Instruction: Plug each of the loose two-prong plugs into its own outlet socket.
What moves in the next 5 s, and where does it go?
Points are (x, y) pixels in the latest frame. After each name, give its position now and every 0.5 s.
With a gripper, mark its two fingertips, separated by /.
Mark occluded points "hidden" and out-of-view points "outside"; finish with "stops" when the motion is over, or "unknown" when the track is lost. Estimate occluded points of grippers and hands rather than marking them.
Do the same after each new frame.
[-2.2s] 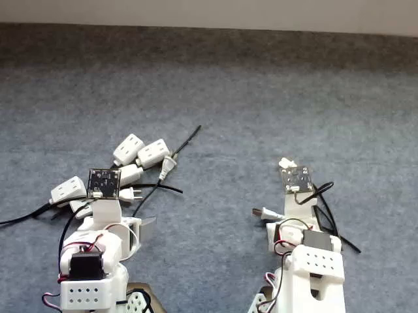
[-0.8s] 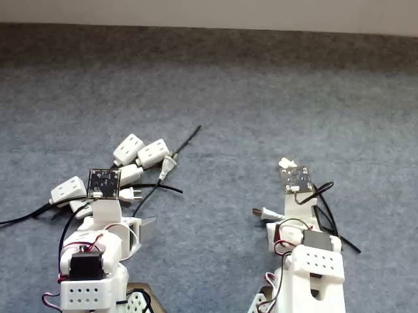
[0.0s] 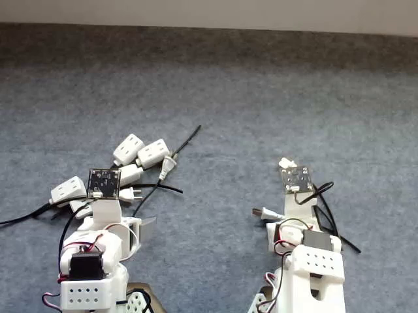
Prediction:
left gripper: (106, 218)/(156, 218) (106, 218)/(156, 218) (106, 218)/(156, 218) (106, 218)/(156, 218) (106, 218)/(156, 218) (106, 218)/(156, 218) (106, 218)/(156, 218) (104, 213)/(155, 212) (69, 193)/(125, 185) (31, 188)/(88, 172) (29, 178)/(86, 166)
right gripper: (289, 205)/(295, 204) (289, 205)/(295, 204) (289, 205)/(295, 204) (289, 205)/(295, 204) (289, 205)/(295, 204) (289, 205)/(295, 204) (289, 205)/(295, 204) (289, 205)/(295, 204) (287, 205)/(293, 204) (278, 207)/(284, 206) (279, 193)/(286, 192)

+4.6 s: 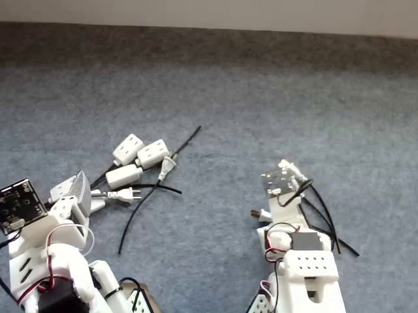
white outlet socket with black cord: (153, 153) (153, 153) (153, 153) (153, 153) (153, 153) (153, 153) (152, 153) (152, 147) (181, 111) (233, 150) (237, 162)
left gripper: (25, 188)/(82, 171) (29, 176)/(88, 165) (56, 164)/(107, 163) (98, 150)/(135, 165) (133, 140)/(158, 165) (140, 140)/(163, 163) (144, 144)/(157, 163) (146, 140)/(158, 157) (175, 103)/(187, 119) (229, 143)/(240, 158) (227, 154)/(248, 181)
right gripper: (276, 207)/(282, 206) (280, 190)/(287, 188) (285, 185)/(291, 183) (289, 188)/(295, 187) (292, 191)/(298, 190) (292, 192)/(298, 191) (292, 192)/(298, 191) (292, 192)/(298, 191) (292, 192)/(298, 191) (322, 194)/(329, 195) (322, 194)/(329, 195)

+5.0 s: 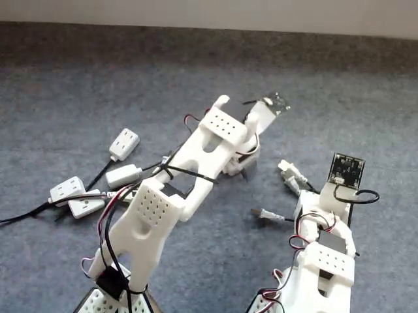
white two-prong plug with black cord: (166, 166) (166, 166) (166, 166) (166, 166) (166, 166) (168, 165) (171, 164) (171, 164) (171, 165) (171, 166) (169, 158)
left gripper: (227, 154)/(248, 181) (195, 154)/(219, 181) (162, 155)/(190, 181) (152, 158)/(182, 183) (156, 163)/(186, 186) (160, 160)/(184, 178) (164, 157)/(182, 170) (165, 158)/(179, 166) (164, 161)/(181, 172) (165, 163)/(180, 173) (163, 155)/(178, 164)

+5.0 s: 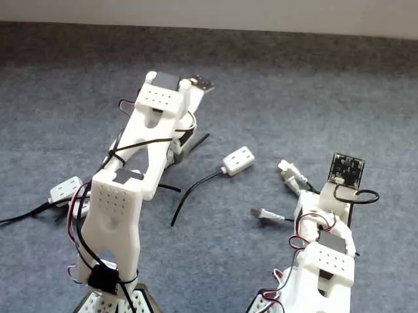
white two-prong plug with black cord: (169, 158) hidden hidden hidden (215, 156) (215, 158) (214, 159) (212, 158) (210, 156) (208, 155) (206, 155)
left gripper: (163, 155)/(178, 164) (180, 154)/(194, 163) (193, 153)/(208, 162) (200, 150)/(217, 160) (206, 147)/(226, 158) (208, 148)/(227, 159) (207, 150)/(226, 161) (206, 150)/(223, 161) (204, 150)/(220, 161) (202, 150)/(217, 160) (199, 155)/(216, 158)
right gripper: (322, 194)/(329, 195) (320, 192)/(326, 194) (319, 190)/(325, 191) (319, 186)/(326, 187) (320, 181)/(326, 183) (286, 162)/(292, 162) (249, 144)/(255, 141) (237, 141)/(243, 138) (225, 138)/(230, 135) (219, 139)/(225, 135) (242, 150)/(248, 147)

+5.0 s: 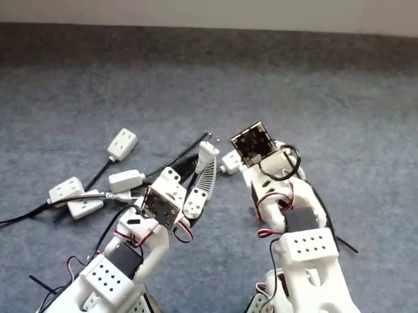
white two-prong plug with black cord: (206, 155) (185, 161) (165, 164) (157, 156) (161, 150) (161, 150) (161, 150) (161, 150) (161, 150) (158, 150) (155, 151)
left gripper: (199, 155)/(216, 158) (178, 164)/(194, 169) (155, 167)/(177, 176) (139, 158)/(170, 170) (138, 150)/(169, 156) (140, 152)/(168, 145) (143, 154)/(169, 144) (146, 156)/(171, 146) (148, 156)/(172, 148) (147, 154)/(167, 149) (148, 153)/(164, 150)
right gripper: (242, 150)/(248, 147) (248, 154)/(254, 152) (251, 154)/(257, 152) stops

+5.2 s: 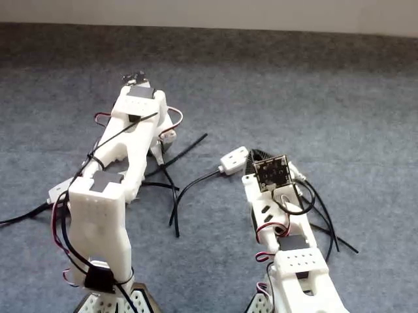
white two-prong plug with black cord: (155, 151) (164, 121) hidden hidden hidden (191, 138) (187, 139) (184, 142) (188, 143) stops
left gripper: (148, 153)/(164, 151) (155, 123)/(172, 122) (165, 127)/(170, 142) (173, 129)/(182, 143) (182, 132)/(194, 145) (184, 133)/(202, 140) (178, 136)/(198, 139) (175, 143)/(194, 145) (180, 138)/(197, 145) (184, 138)/(201, 145) (184, 138)/(201, 145)
right gripper: (250, 151)/(255, 150) (250, 151)/(255, 150) (250, 151)/(255, 150) (251, 151)/(256, 150) (251, 151)/(257, 149) (251, 151)/(257, 149) (239, 119)/(244, 117) (172, 133)/(178, 129) (184, 115)/(189, 113) (219, 115)/(224, 111) (251, 98)/(257, 95)

